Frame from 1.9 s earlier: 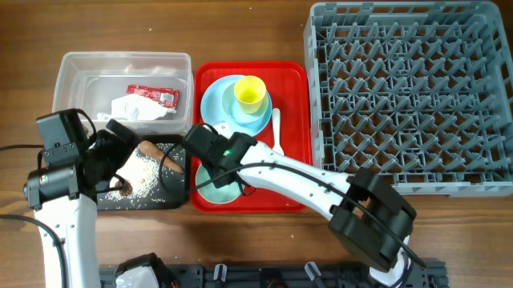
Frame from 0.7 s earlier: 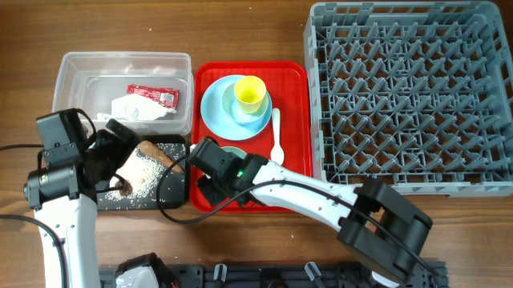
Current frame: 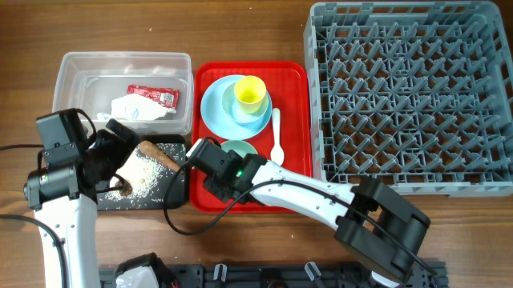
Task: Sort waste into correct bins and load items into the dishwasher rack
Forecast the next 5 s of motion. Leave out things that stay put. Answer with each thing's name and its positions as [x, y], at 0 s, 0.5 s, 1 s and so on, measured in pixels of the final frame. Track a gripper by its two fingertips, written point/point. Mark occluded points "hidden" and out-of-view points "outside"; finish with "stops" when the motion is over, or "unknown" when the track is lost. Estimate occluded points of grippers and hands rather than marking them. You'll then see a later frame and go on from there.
pale green bowl: [237, 162] hidden hidden hidden [362, 54] [366, 58] stops
yellow cup: [250, 94] [250, 94] [250, 94] [250, 94] [250, 94] [250, 94] [250, 94] [250, 94] [250, 96] [264, 76] [317, 89]
robot's right gripper: [214, 180]/[223, 168] [216, 182]/[220, 177] [224, 126]/[224, 126] [354, 34]/[354, 34] [396, 37]/[393, 43] [361, 22]/[381, 26] [224, 118]/[248, 106] [222, 100]/[238, 86] [231, 107]/[238, 101] [252, 75]/[252, 75] [335, 107]/[335, 107]

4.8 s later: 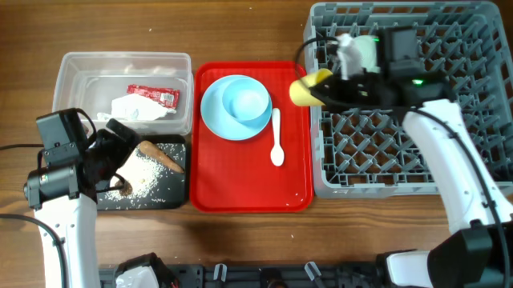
yellow cup: [310, 88] [328, 90] [346, 93] [350, 93] [351, 93] [359, 91] [374, 89] [378, 87] [370, 85] [355, 81] [350, 78]
robot's right gripper: [310, 91]/[311, 91] [355, 109]/[356, 109] [357, 128]/[358, 128] [388, 115]/[390, 116] [348, 79]/[364, 75] [333, 109]/[346, 107] [365, 109]/[383, 109] [380, 89]/[397, 90] [384, 81]/[384, 81] [351, 98]/[352, 98] [353, 113]/[353, 113]

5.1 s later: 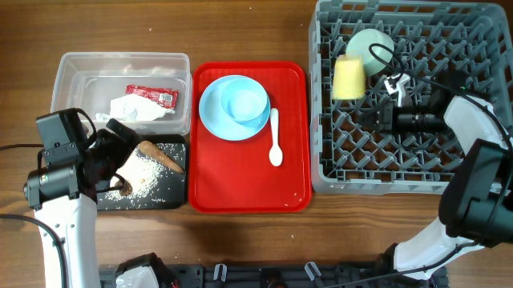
yellow cup: [349, 78] [342, 95] [342, 96] [341, 97] hidden hidden [342, 102] stops
light blue bowl: [244, 101] [244, 101] [244, 101] [244, 101] [244, 101] [244, 101] [247, 98] [253, 91] [315, 86] [377, 93] [384, 100]
robot's right gripper: [358, 121]/[358, 121] [378, 111]/[378, 111] [356, 74]/[377, 73] [337, 98]/[355, 95] [330, 88]/[344, 84] [243, 112]/[246, 110] [222, 117]/[234, 104] [237, 122]/[237, 122] [302, 82]/[302, 82] [383, 93]/[384, 93] [376, 95]/[376, 95]

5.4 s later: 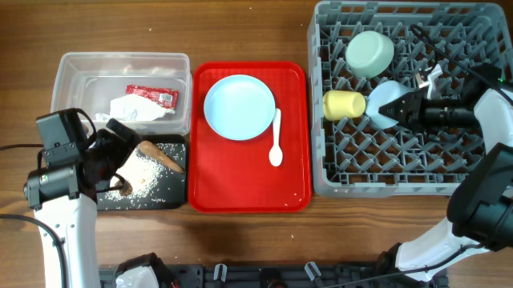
white plastic spoon: [276, 138] [276, 138] [276, 138] [276, 138] [275, 139] [274, 141] [275, 144] hidden hidden [265, 153] [265, 153]
robot's right gripper: [381, 112]/[387, 117] [436, 105]/[461, 118] [275, 114]/[299, 106] [268, 149]/[285, 145] [263, 159]/[273, 158] [269, 165]/[270, 165] [267, 163]/[285, 161] [270, 165]/[280, 165] [275, 165]/[275, 165] [264, 157]/[280, 157] [259, 159]/[274, 155]

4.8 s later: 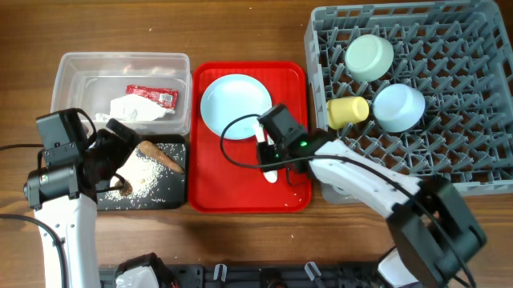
light blue plate: [236, 106] [236, 106] [236, 106] [236, 106] [236, 106] [236, 106] [236, 106] [236, 106] [253, 122] [258, 126] [259, 126]
white plastic spoon: [265, 153] [265, 153] [266, 153] [302, 151] [338, 150] hidden hidden hidden hidden hidden hidden
robot's right gripper: [258, 156]/[274, 152] [257, 157]/[272, 152] [263, 154]/[267, 152] [299, 137]/[304, 136] [338, 145]/[344, 144] [329, 140]/[340, 138] [233, 124]/[251, 114] [234, 127]/[252, 117] [261, 142]/[282, 135] [227, 145]/[243, 132] [230, 157]/[238, 150]

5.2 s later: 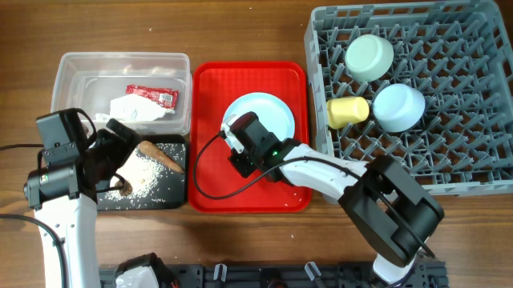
light blue plate: [259, 126] [263, 126] [265, 127] [264, 101] [279, 59] [325, 55] [329, 57] [324, 59] stops
robot's right gripper: [236, 153]/[238, 151] [240, 155]/[244, 151] [242, 156]/[246, 153] [239, 148]/[239, 148] [325, 37]/[325, 37] [339, 39]/[339, 39] [337, 36]/[342, 43] [360, 31]/[361, 48] [378, 13]/[356, 54] [425, 32]/[386, 77] [407, 194]/[389, 242]

